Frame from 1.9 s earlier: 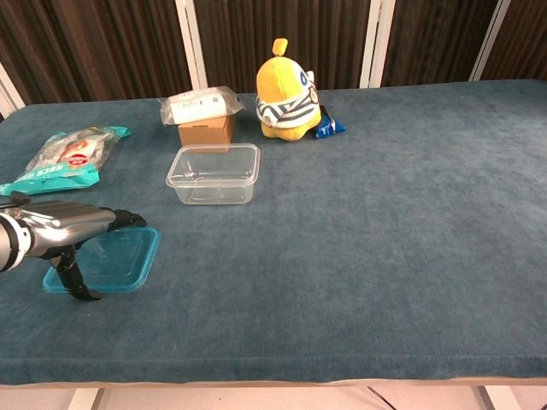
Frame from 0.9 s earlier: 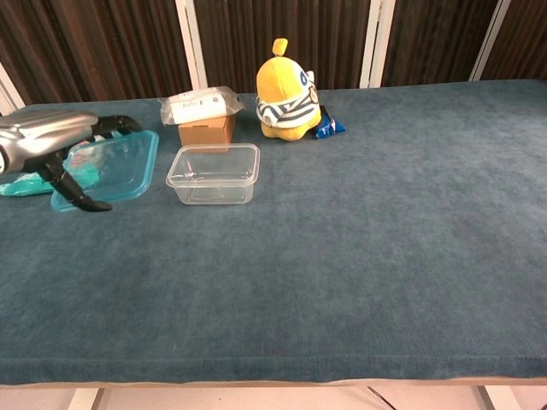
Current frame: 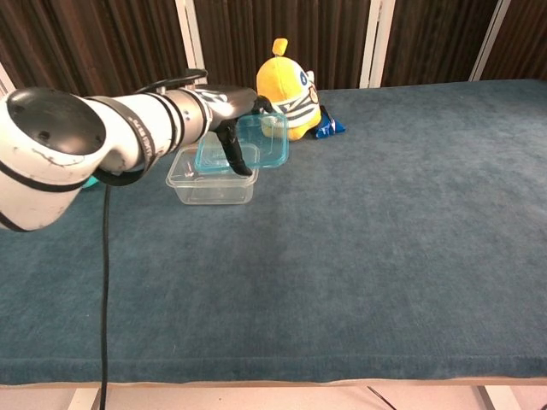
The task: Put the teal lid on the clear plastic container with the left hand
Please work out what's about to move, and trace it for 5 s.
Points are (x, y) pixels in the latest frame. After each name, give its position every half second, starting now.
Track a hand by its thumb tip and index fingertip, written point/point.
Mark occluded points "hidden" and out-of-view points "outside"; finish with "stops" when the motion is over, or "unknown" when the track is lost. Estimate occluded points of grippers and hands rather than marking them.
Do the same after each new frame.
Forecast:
teal plastic lid: (244, 143) (228, 151) (212, 154) (210, 160) (213, 161) (216, 161) (214, 161) (217, 158) stops
left robot hand: (250, 174)/(272, 112) (237, 182)/(257, 124) (222, 182)/(241, 126) (218, 188)/(237, 132) (221, 189)/(239, 132) (224, 189)/(243, 132) (222, 189)/(241, 132) (224, 184)/(244, 130) (220, 180)/(237, 135) (212, 179)/(222, 143) (207, 188)/(209, 167)

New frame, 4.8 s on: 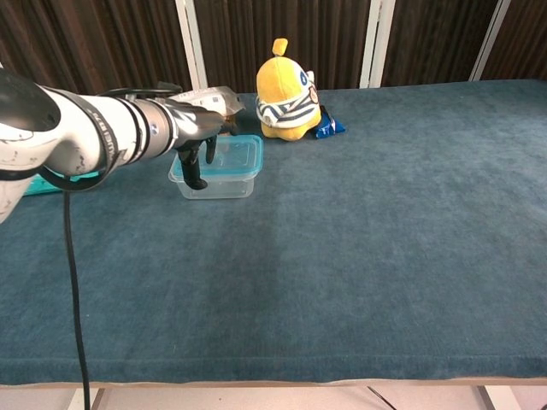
teal plastic lid: (218, 156) (217, 160) (218, 158) (218, 160) (216, 161) (215, 160) (215, 160) (215, 160) (214, 159) (209, 161) (204, 161)
clear plastic container: (215, 169) (215, 170) (216, 169) (216, 170) (216, 171) (215, 169) (215, 169) (215, 169) (214, 168) (209, 170) (205, 171)
left robot hand: (205, 186)/(209, 162) (210, 191)/(209, 175) (220, 185)/(225, 160) (216, 193)/(224, 165) (214, 198)/(222, 170) (228, 177)/(235, 156) (224, 140)/(235, 133) (233, 146)/(244, 142) (234, 155)/(246, 148) (229, 153)/(240, 149) (209, 142)/(219, 144)

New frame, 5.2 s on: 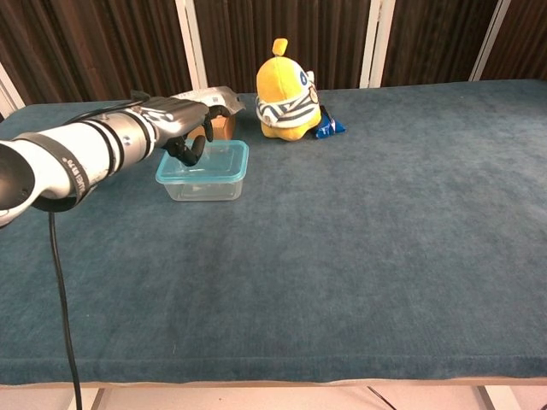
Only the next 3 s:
teal plastic lid: (203, 161) (203, 161) (201, 161) (201, 161) (206, 161) (214, 161) (214, 161)
left robot hand: (201, 138)/(210, 141) (185, 143)/(192, 147) (183, 148)/(191, 150) (183, 151)/(191, 152) (189, 147)/(205, 130) (126, 173)/(161, 113) (18, 225)/(62, 139)

